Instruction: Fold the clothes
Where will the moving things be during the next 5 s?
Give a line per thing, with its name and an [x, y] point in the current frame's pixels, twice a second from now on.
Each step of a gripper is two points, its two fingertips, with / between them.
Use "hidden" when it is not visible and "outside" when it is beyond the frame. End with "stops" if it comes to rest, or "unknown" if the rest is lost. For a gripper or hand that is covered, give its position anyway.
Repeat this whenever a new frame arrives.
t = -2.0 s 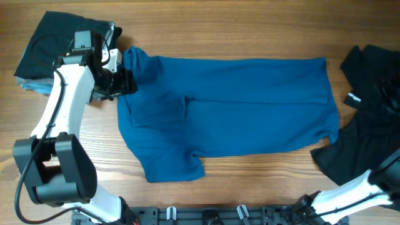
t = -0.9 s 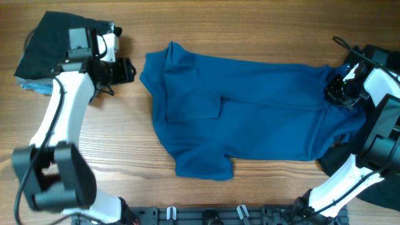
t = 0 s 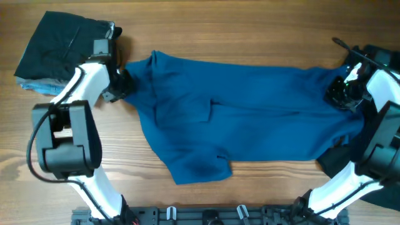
blue polo shirt: [238, 112] [236, 112] [221, 110] stops
robot's left gripper: [121, 95]/[131, 90] [161, 67]/[161, 67] [131, 71]/[139, 68] [122, 87]/[138, 80] [122, 106]/[134, 101] [120, 113]/[134, 108] [122, 121]/[137, 115] [128, 121]/[144, 117] [136, 153]/[155, 143] [146, 164]/[159, 153] [152, 157]/[152, 157]
robot's right gripper: [322, 96]/[330, 102] [325, 88]/[332, 94] [315, 84]/[322, 89] [305, 88]/[310, 91] [322, 107]/[330, 115] [346, 124]/[349, 131] [332, 126]/[338, 138] [334, 135]/[334, 137] [342, 125]/[342, 125] stops

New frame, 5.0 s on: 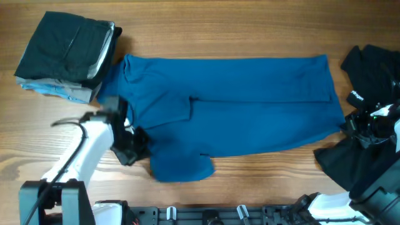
blue polo shirt: [220, 108] [223, 96] [224, 86] [222, 86] [221, 86] [221, 86] [221, 87] [219, 90] stops
robot's left gripper: [152, 157]/[152, 157] [135, 107]/[135, 107] [132, 84]/[132, 84] [136, 81]/[136, 81] [126, 86]/[144, 79] [140, 103]/[160, 99] [142, 106]/[142, 106] [133, 108]/[141, 105] [130, 98]/[147, 92] [160, 98]/[162, 98] [159, 102]/[168, 100]
robot's right gripper: [340, 126]/[340, 126] [345, 118]/[345, 119] [349, 104]/[349, 104] [343, 92]/[343, 92] [328, 77]/[337, 90] [320, 98]/[331, 114] [318, 96]/[333, 116] [312, 107]/[312, 108] [319, 93]/[330, 103] [288, 103]/[288, 104] [278, 73]/[282, 77]

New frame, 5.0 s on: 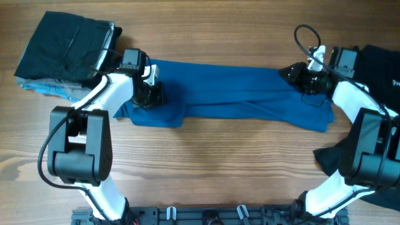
robot's left gripper: [159, 102]/[168, 100] [166, 107]/[178, 105] [167, 120]/[183, 124] [171, 124]/[173, 124] [169, 97]/[170, 97] [172, 75]/[178, 77] [161, 95]/[167, 98] [138, 101]/[138, 101] [133, 100]/[133, 100] [131, 101]/[133, 100] [129, 103]/[131, 103]
robot's right gripper: [278, 73]/[282, 77] [262, 94]/[270, 98] [276, 85]/[285, 88] [277, 84]/[287, 87] [278, 81]/[288, 85] [279, 80]/[288, 84] [279, 79]/[288, 84] [303, 88]/[313, 96] [312, 86]/[325, 95] [315, 98]/[327, 108] [320, 101]/[320, 101]

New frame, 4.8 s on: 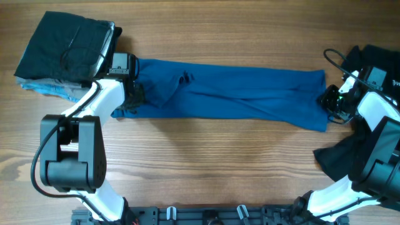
robot's left gripper: [130, 101]/[133, 101] [124, 106]/[126, 106] [118, 107]/[120, 107] [117, 107]/[128, 105] [126, 91]/[144, 88] [131, 93]/[147, 91] [130, 92]/[147, 89] [130, 89]/[147, 87] [130, 89]/[147, 87] [135, 89]/[144, 87] [127, 98]/[154, 95]
robot's right gripper: [318, 100]/[324, 104] [328, 92]/[328, 92] [323, 78]/[330, 81] [329, 87]/[345, 102] [310, 86]/[321, 96] [322, 98]/[323, 98] [316, 76]/[317, 77] [254, 79]/[255, 80] [229, 72]/[242, 76] [259, 84]/[259, 84] [266, 92]/[266, 93]

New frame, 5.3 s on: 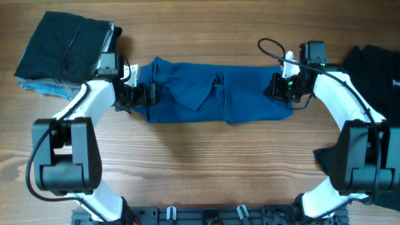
blue polo shirt: [212, 92] [215, 92] [219, 93] [226, 96] [231, 97] [232, 96] [231, 96] [231, 96] [231, 96] [234, 96] [235, 96]
robot's left gripper: [134, 102]/[159, 98] [154, 86]/[173, 83] [166, 101]/[167, 101] [183, 76]/[184, 76] [237, 85]/[248, 88] [216, 86]/[216, 86] [167, 74]/[167, 74] stops
robot's right gripper: [264, 93]/[265, 93] [264, 93]/[265, 94] [265, 94]/[265, 94] [300, 86]/[300, 86] [301, 86]/[301, 86] [281, 88]/[281, 88] [229, 100]/[236, 97] [253, 98]/[253, 98] [242, 97]/[254, 95] [251, 103]/[252, 103] [278, 93]/[284, 95]

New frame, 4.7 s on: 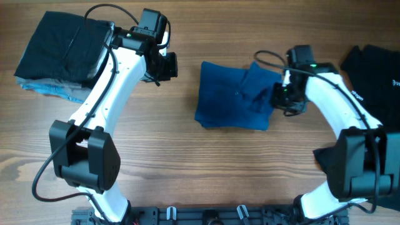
blue polo shirt: [236, 96] [234, 96] [241, 98] [239, 98] [224, 93] [229, 93] [232, 92] [233, 91] [235, 94] [149, 52] [84, 20]
robot's left gripper: [168, 74]/[169, 74] [172, 74]/[172, 74] [208, 94]/[208, 94] [215, 108]/[215, 108] [183, 73]/[186, 72] [193, 105]/[194, 105] [200, 79]/[202, 78] [195, 93]/[214, 83] [229, 90]/[230, 89] [130, 27]/[131, 26] [63, 46]/[67, 37]
robot's right gripper: [274, 105]/[281, 107] [260, 88]/[261, 89] [272, 109]/[272, 110] [274, 92]/[275, 92] [262, 75]/[263, 75] [243, 103]/[243, 103] [249, 91]/[251, 91] [247, 100]/[249, 100] [248, 102]/[248, 102] [265, 79]/[266, 80] [265, 85]/[265, 85]

